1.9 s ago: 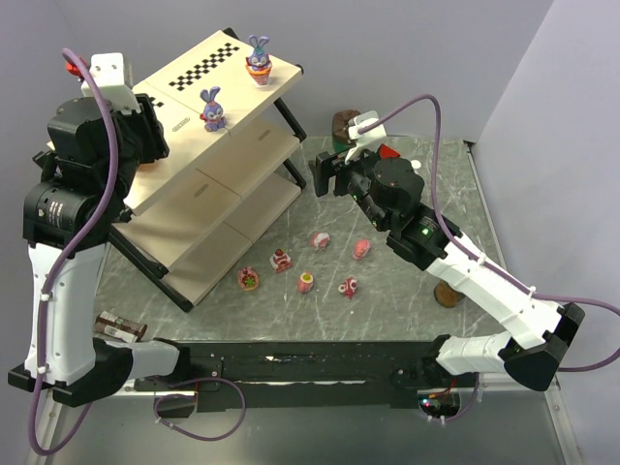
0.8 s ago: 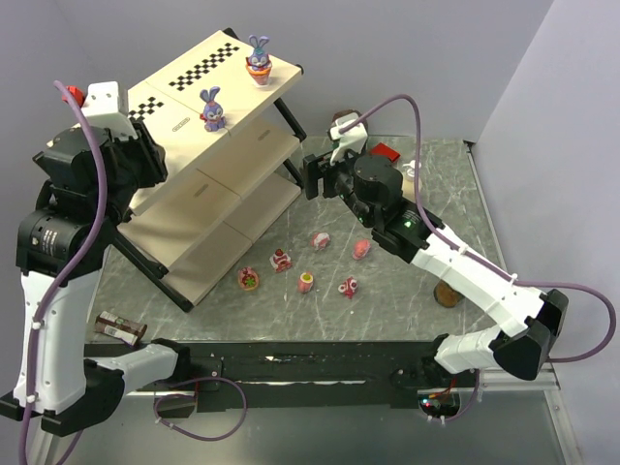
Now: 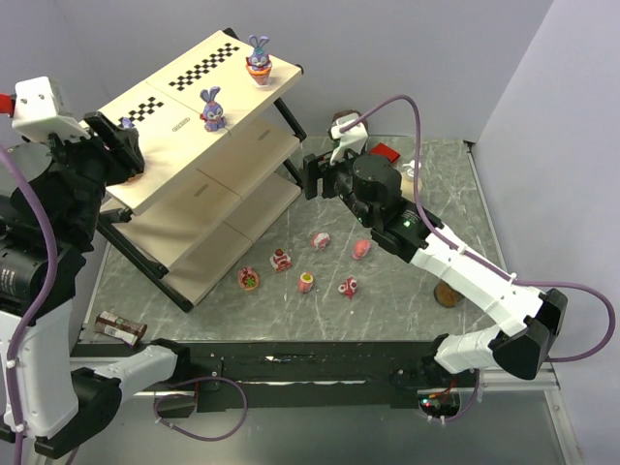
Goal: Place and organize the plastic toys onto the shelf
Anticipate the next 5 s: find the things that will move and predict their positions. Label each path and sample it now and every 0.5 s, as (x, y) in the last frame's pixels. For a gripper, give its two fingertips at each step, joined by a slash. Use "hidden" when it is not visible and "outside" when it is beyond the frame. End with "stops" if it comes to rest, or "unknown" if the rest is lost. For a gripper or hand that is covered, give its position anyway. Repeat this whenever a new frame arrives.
purple bunny on pink donut: (127, 155) (128, 152) (128, 152) (130, 150) (135, 145) (135, 144) (135, 146) (135, 146) (136, 148) (133, 152) (129, 154)
robot's left gripper: (103, 138)/(133, 131) (115, 163)/(123, 159) (108, 168)/(115, 165) (112, 167)/(114, 166) (132, 161)/(132, 161) (150, 159)/(151, 158) (101, 128)/(140, 113) (101, 133)/(140, 117) (122, 135)/(145, 126) (119, 144)/(136, 138) (107, 148)/(123, 138)
robot's right gripper: (300, 167)/(331, 155) (300, 168)/(330, 155) (299, 169)/(330, 156) (303, 173)/(333, 160) (312, 174)/(342, 162) (314, 173)/(343, 161) (316, 171)/(346, 160) (316, 170)/(346, 159) (315, 171)/(344, 160) stops

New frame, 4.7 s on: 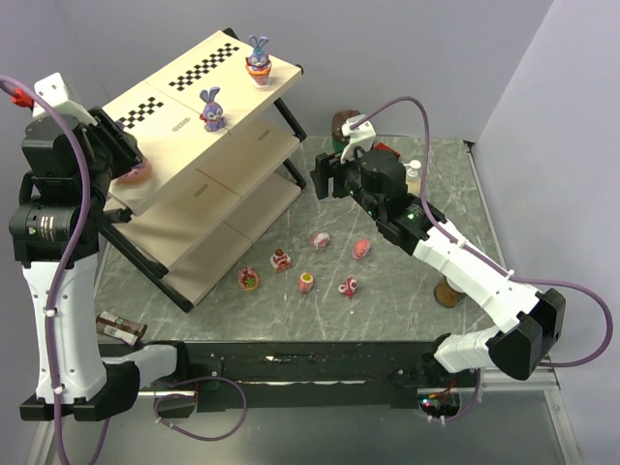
robot's left gripper: (113, 147)/(130, 138) (106, 148)/(121, 137) (105, 148)/(126, 132) (97, 150)/(129, 126) (66, 155)/(106, 129) (150, 131)/(187, 143) (173, 124)/(207, 142) (184, 113)/(219, 132) (185, 106)/(223, 128) (185, 106)/(224, 128) (180, 105)/(221, 126)
robot's right gripper: (312, 172)/(340, 161) (312, 172)/(340, 162) (312, 173)/(340, 163) (312, 175)/(341, 165) (311, 176)/(343, 164) (309, 200)/(340, 188) (309, 247)/(336, 237) (307, 258)/(332, 246) (310, 254)/(333, 241) (311, 246)/(328, 236) (308, 240)/(326, 230)

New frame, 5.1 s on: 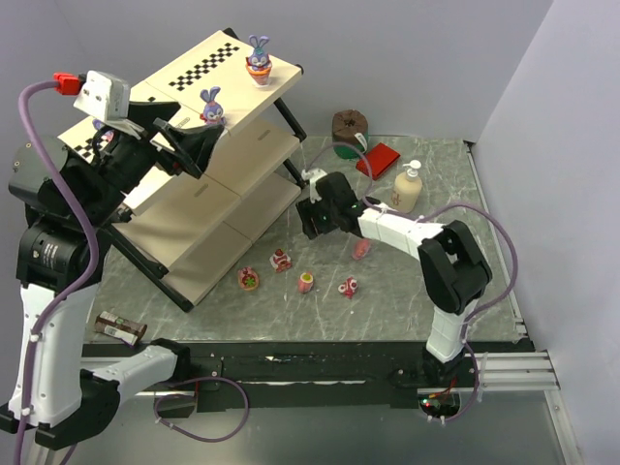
robot's left gripper: (177, 105)/(218, 125) (154, 103)/(200, 118) (142, 107)/(188, 112) (170, 109)/(211, 125) (164, 104)/(206, 112) (120, 101)/(166, 102) stops
robot's right gripper: (305, 231)/(322, 222) (261, 222)/(279, 207) (217, 225)/(234, 207) (219, 231)/(236, 214) (203, 227)/(221, 210) (197, 235)/(216, 218) (189, 228)/(208, 211) (189, 222)/(209, 206) (187, 220)/(207, 203) (184, 220)/(205, 204) (170, 229)/(191, 212)

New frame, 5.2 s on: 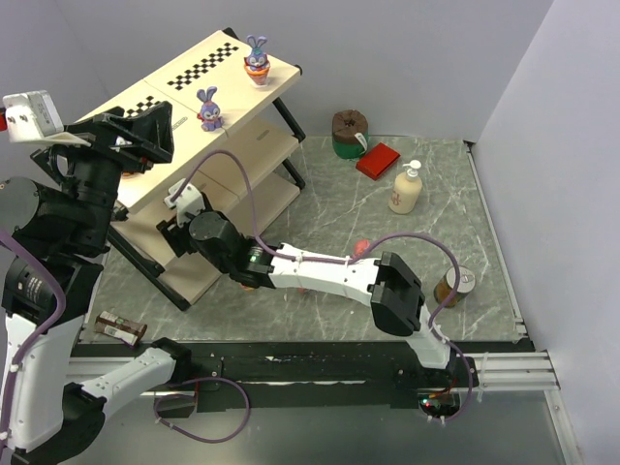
strawberry cake slice toy: hidden hidden hidden hidden hidden (280, 260) (280, 260) (280, 260) (279, 259) (277, 255) (269, 230)
robot's left gripper: (121, 108)/(166, 102) (121, 110)/(166, 104) (120, 110)/(166, 104) (120, 110)/(165, 103) (119, 110)/(164, 104) (117, 111)/(163, 106) (130, 117)/(175, 116) (134, 116)/(179, 117) (140, 112)/(186, 113) (146, 109)/(192, 110) (143, 107)/(190, 107)
robot's right gripper: (167, 231)/(188, 214) (164, 232)/(186, 215) (166, 238)/(190, 218) (164, 239)/(194, 214) (173, 241)/(202, 216) (201, 250)/(231, 224) (275, 264)/(304, 249) (277, 270)/(302, 257) (272, 263)/(290, 253) (272, 254)/(282, 249) (268, 224)/(278, 218)

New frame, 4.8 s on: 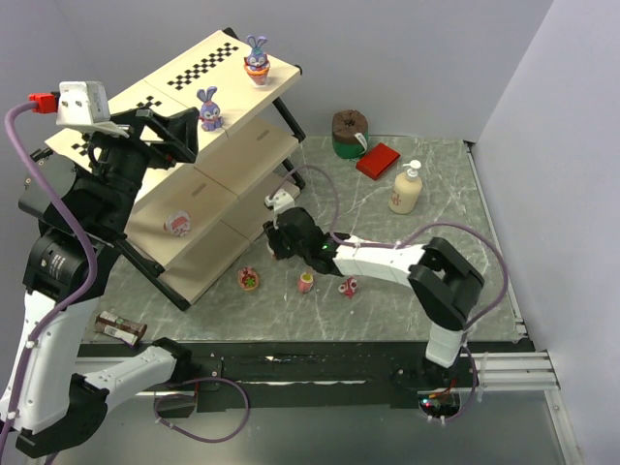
strawberry cake slice toy: (276, 248) (254, 191) (243, 189) (243, 194) (272, 227) (281, 258) (281, 264) stops
robot's left gripper: (146, 108)/(193, 109) (142, 107)/(189, 107) (136, 107)/(183, 108) (133, 108)/(181, 108) (133, 108)/(181, 108) (137, 107)/(185, 108) (137, 107)/(185, 108) (139, 107)/(186, 107) (150, 106)/(196, 107) stops
robot's right gripper: (272, 243)/(282, 237) (252, 190)/(263, 182) (235, 188)/(246, 179) (229, 184)/(239, 176) (270, 216)/(281, 208) (278, 264)/(287, 256) (268, 266)/(289, 251) (282, 261)/(301, 239) (296, 290)/(306, 268) (299, 294)/(308, 273) (301, 290)/(310, 272)

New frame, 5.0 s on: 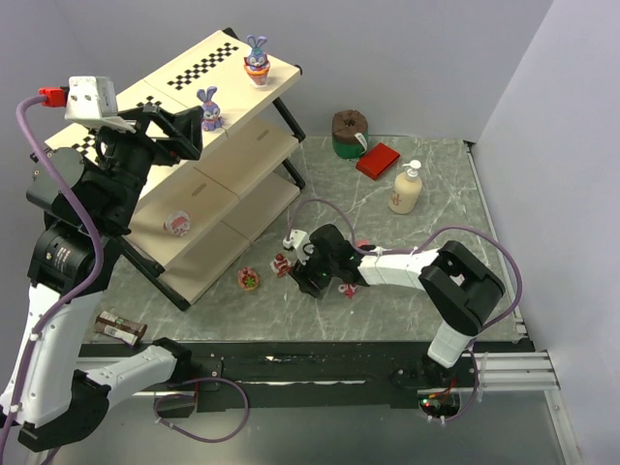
robot's left gripper: (151, 107)/(197, 108) (152, 108)/(198, 108) (155, 108)/(201, 108) (160, 108)/(206, 110) (161, 109)/(206, 111) (153, 110)/(199, 112) (146, 112)/(193, 113) (140, 112)/(188, 114) stops
robot's right gripper: (301, 289)/(311, 272) (298, 284)/(319, 265) (292, 289)/(319, 275) (294, 283)/(322, 276) (298, 279)/(319, 275) (269, 251)/(290, 242) (229, 191)/(250, 177) (223, 197)/(242, 182) (225, 201)/(243, 186) (223, 193)/(242, 180) (219, 189)/(239, 176)

